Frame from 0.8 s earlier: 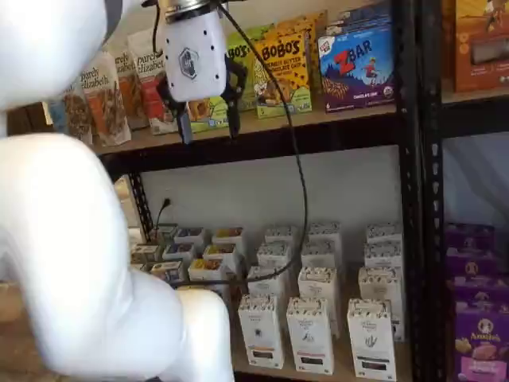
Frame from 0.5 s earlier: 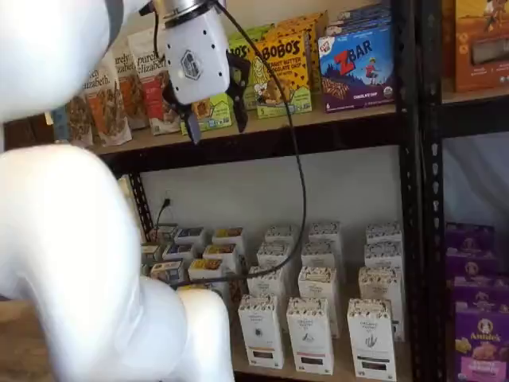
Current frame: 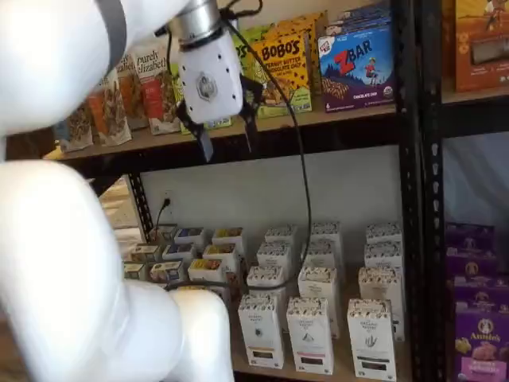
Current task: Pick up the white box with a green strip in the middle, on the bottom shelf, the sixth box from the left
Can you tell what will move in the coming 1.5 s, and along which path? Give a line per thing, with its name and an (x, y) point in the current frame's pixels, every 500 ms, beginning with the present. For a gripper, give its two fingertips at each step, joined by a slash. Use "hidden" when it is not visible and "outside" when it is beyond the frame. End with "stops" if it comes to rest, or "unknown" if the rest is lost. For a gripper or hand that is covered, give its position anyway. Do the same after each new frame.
gripper: (211, 154)/(253, 145) (239, 206)/(280, 201) (269, 261)/(307, 259) (283, 285)/(320, 284)

